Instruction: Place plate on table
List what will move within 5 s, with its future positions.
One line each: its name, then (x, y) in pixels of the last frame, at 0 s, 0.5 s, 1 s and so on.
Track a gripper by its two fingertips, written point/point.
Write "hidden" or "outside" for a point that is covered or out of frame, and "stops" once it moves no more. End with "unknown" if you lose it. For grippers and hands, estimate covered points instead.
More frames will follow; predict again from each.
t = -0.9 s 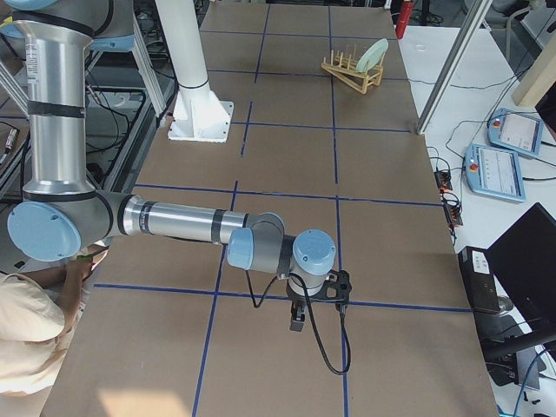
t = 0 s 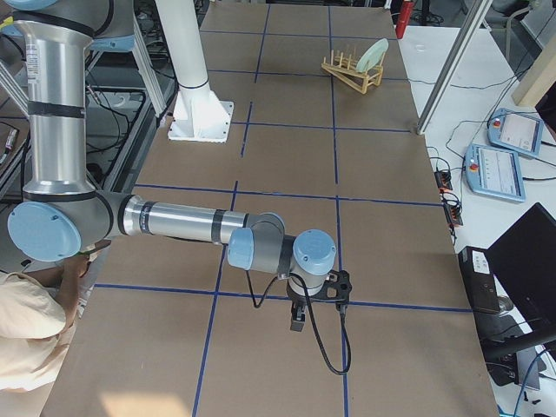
pale green plate: (372, 56) (372, 56) (372, 56) (372, 56) (372, 56) (372, 55) (372, 52) (373, 49) (368, 45) (354, 54) (340, 63)
right gripper: outside outside outside outside (370, 40)/(386, 29) (372, 46)/(386, 38) (376, 40)/(386, 35) (381, 34)/(386, 31) (379, 30)/(382, 28) (367, 44)/(369, 42) (354, 57)/(356, 55)

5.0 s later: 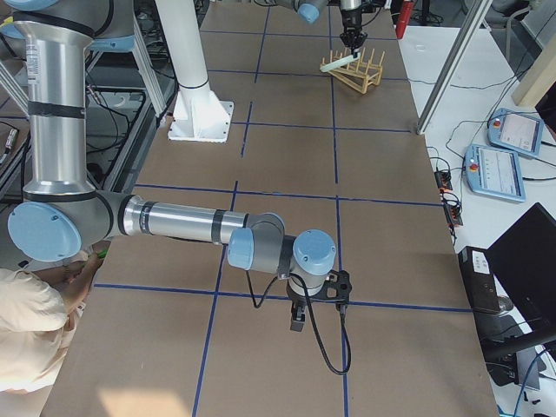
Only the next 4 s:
pale green plate: (340, 63) (312, 83) (298, 91) stops
right gripper: (354, 57)/(356, 55) (326, 90)/(324, 88) (311, 101)/(310, 98) (317, 81)/(316, 78) (325, 56)/(325, 53) (334, 31)/(335, 27) outside outside outside

